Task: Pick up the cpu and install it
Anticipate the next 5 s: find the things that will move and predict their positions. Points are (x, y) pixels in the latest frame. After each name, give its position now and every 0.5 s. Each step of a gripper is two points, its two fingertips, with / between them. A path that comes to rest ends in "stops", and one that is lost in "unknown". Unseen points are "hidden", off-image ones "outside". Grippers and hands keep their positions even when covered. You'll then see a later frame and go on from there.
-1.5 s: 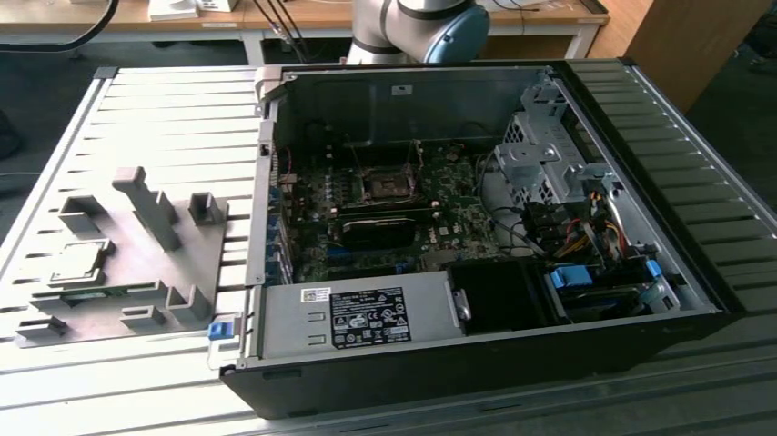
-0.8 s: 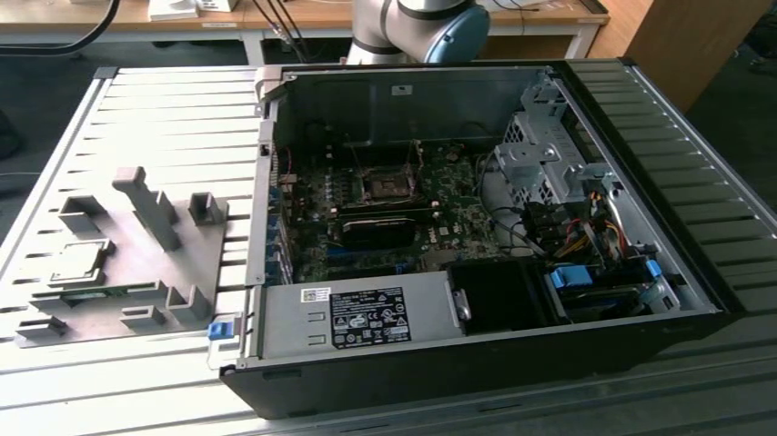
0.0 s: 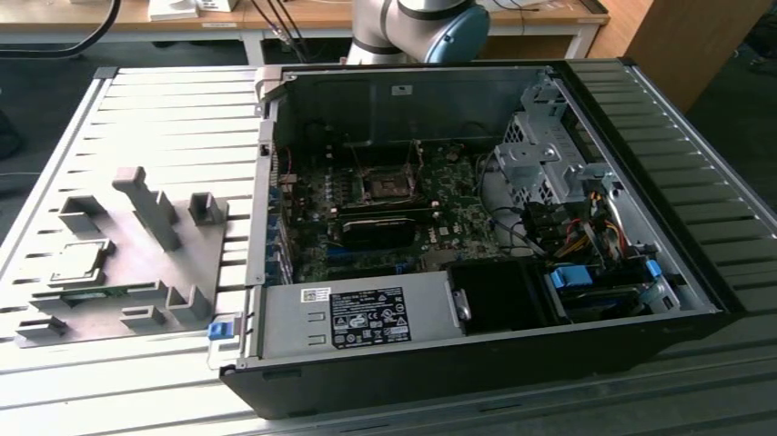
gripper: outside outside outside outside (6, 193)/outside (17, 197)/outside (29, 200)/outside (35, 204)/outside (37, 206)/outside (40, 208)/outside (43, 211)/outside

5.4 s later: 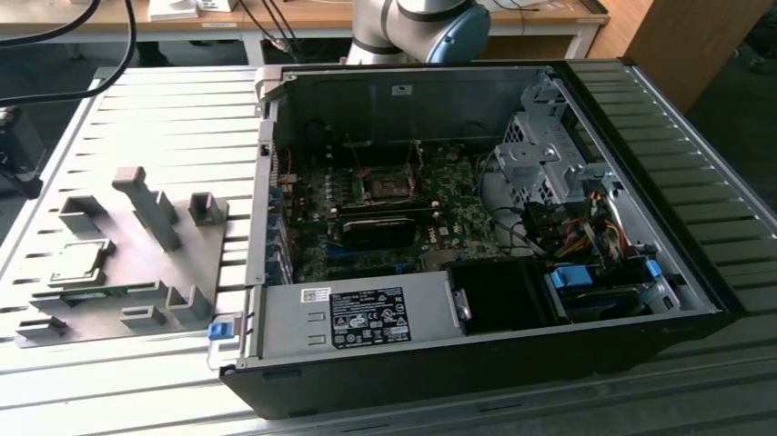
gripper: (44, 212)/outside (45, 213)/outside (46, 214)/outside (48, 216)/outside (53, 220)/outside (55, 222)/outside (56, 224)/outside stops

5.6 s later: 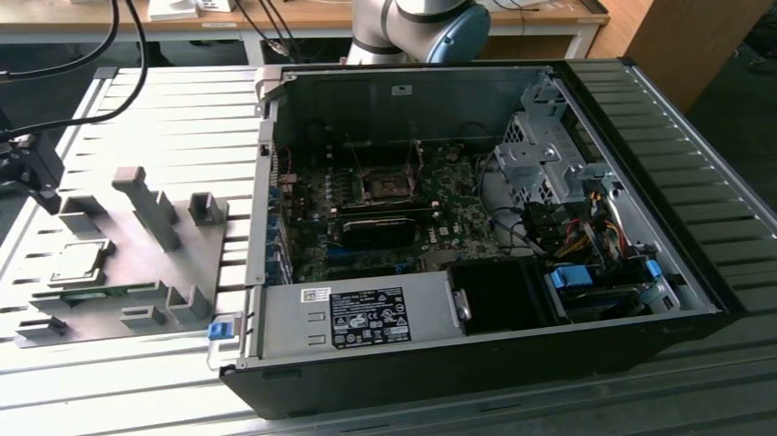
gripper: (62, 227)/outside (63, 227)/(0, 235) (64, 228)/(1, 235) (65, 229)/(2, 236) (68, 232)/(6, 239) (71, 236)/(10, 243) (76, 239)/(16, 246) (78, 242)/(19, 248) stops

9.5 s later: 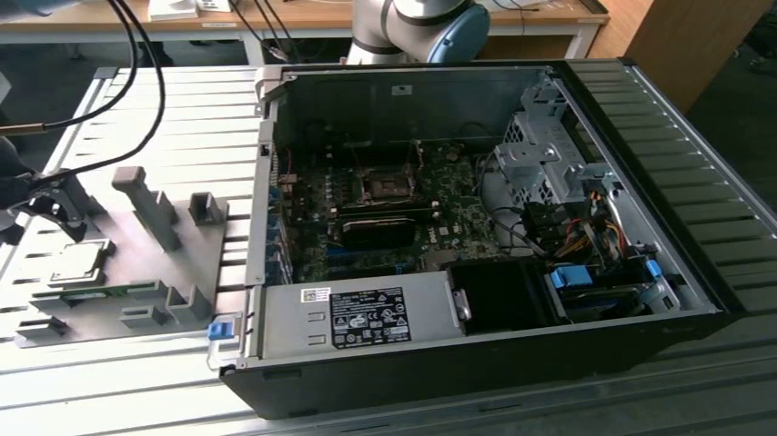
gripper: (87, 252)/(31, 256) (90, 254)/(34, 258) (91, 256)/(35, 261) (92, 257)/(36, 262) (93, 257)/(37, 263) (93, 258)/(38, 263) (94, 259)/(39, 264) (95, 260)/(40, 265) stops

